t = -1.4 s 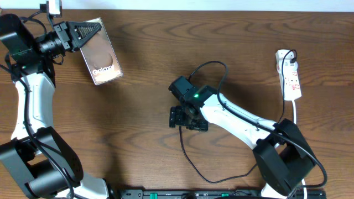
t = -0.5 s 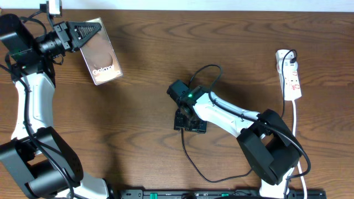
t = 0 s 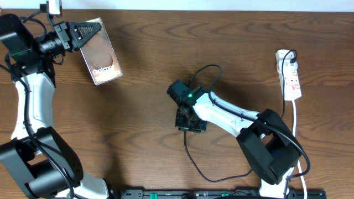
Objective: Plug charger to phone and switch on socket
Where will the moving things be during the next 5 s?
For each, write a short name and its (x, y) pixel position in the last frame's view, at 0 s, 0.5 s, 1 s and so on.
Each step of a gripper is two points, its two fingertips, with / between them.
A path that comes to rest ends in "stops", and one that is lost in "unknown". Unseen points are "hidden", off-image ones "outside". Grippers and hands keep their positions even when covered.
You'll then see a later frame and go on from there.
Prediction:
black charger cable: (250, 171) (250, 171) (250, 171) (250, 172) (251, 175) (250, 174) (243, 164) (235, 151) (229, 144) (224, 136) (223, 131)
robot's left gripper: (99, 26)/(99, 26) (99, 26)/(99, 26) (99, 26)/(99, 26) (99, 26)/(99, 26) (99, 26)/(99, 26) (99, 26)/(99, 26) (99, 26)/(99, 26) (99, 26)/(99, 26) (99, 26)/(99, 26) (101, 26)/(101, 26) (107, 26)/(107, 26)
robot's right gripper: (184, 128)/(191, 130) (181, 126)/(190, 127) (184, 125)/(188, 125) (187, 125)/(187, 125) (191, 131)/(191, 131) (185, 139)/(185, 139) (178, 133)/(178, 133) (141, 109)/(141, 109) (131, 112)/(131, 112) (128, 97)/(128, 97) (124, 92)/(124, 92)

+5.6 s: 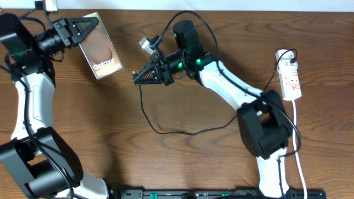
Galaxy phone: (98, 46) (101, 46) (107, 46) (110, 44) (114, 41) (114, 41) (115, 43) (116, 43) (114, 42) stops
robot's left gripper: (96, 21)/(96, 20) (100, 20)/(100, 20) (109, 21)/(109, 21) (110, 19)/(110, 18) (114, 16)/(114, 16) stops
robot's right gripper: (136, 82)/(136, 82) (129, 90)/(129, 90) (128, 88)/(128, 88) (127, 86)/(127, 86) (127, 83)/(127, 83) (128, 83)/(128, 83) (128, 82)/(128, 82) (129, 81)/(129, 81) (129, 80)/(129, 80) (128, 79)/(128, 79) (128, 77)/(128, 77)

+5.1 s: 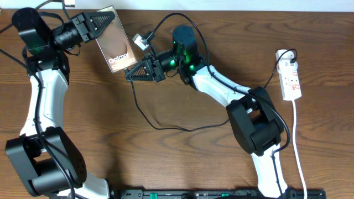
Galaxy phone: (113, 39) (112, 38) (113, 39) (115, 42) (97, 51) (98, 73) (103, 86) (103, 91) (103, 93) stops
black charger cable: (216, 125) (216, 125) (216, 125) (217, 124) (211, 123) (213, 131) (216, 135) (217, 137) (217, 137) (218, 139) (219, 140)
robot's left gripper: (113, 15)/(113, 15) (111, 14)/(112, 14) (111, 14)/(112, 14) (116, 18)/(116, 19) (92, 25)/(92, 24) (91, 57)/(91, 57) (98, 73)/(98, 73) (98, 80)/(98, 79) (97, 82)/(98, 82) stops
robot's right gripper: (127, 76)/(127, 76) (126, 73)/(126, 73) (126, 74)/(126, 73) (129, 72)/(128, 62) (136, 64)/(135, 57) (146, 58)/(145, 53) (147, 61)/(145, 55) stops

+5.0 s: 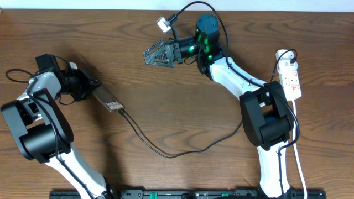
Galaxy phone: (105, 95) (107, 95) (113, 93) stops
robot's left gripper: (99, 85)/(99, 84) (99, 86)/(100, 83) (98, 87)/(102, 81) (97, 88)/(102, 79) (90, 64)/(102, 53) (103, 54)/(120, 48) (111, 54)/(128, 49) stops
robot's right gripper: (147, 61)/(145, 55) (147, 61)/(145, 55) (147, 61)/(145, 55) (147, 61)/(145, 55) (144, 56)/(147, 57) (169, 60)/(188, 67) outside/(321, 11) (330, 40)/(342, 54) (294, 53)/(308, 61) (283, 60)/(301, 67) (280, 66)/(298, 74)

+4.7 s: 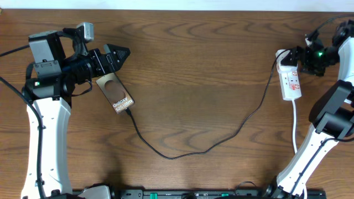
robot's left gripper: (112, 55)/(129, 51) (112, 55)/(129, 51) (112, 55)/(129, 51) (112, 55)/(129, 51) (112, 55)/(129, 51) (112, 55)/(129, 51) (112, 55)/(129, 51) (112, 55)/(129, 51) (112, 55)/(129, 51) (112, 55)/(129, 51) (108, 62)/(128, 57)
robot's right gripper: (282, 63)/(301, 70) (280, 65)/(297, 73) (279, 64)/(295, 72) (279, 64)/(295, 72) (279, 63)/(294, 72) (278, 62)/(294, 73) (289, 64)/(307, 77) (309, 50)/(333, 67) (316, 46)/(343, 63) stops

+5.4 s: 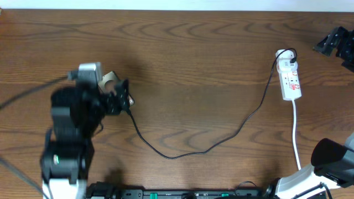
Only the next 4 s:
robot's left gripper: (98, 81)/(126, 81) (88, 97)/(119, 100) (92, 109)/(120, 110) (93, 113)/(120, 113) stops
robot's right gripper: (316, 46)/(343, 63) (316, 46)/(343, 63) (316, 46)/(343, 63) (316, 46)/(343, 63) (316, 46)/(343, 63) (316, 46)/(343, 63) (291, 29)/(320, 37) (257, 58)/(288, 56) (258, 99)/(289, 96)

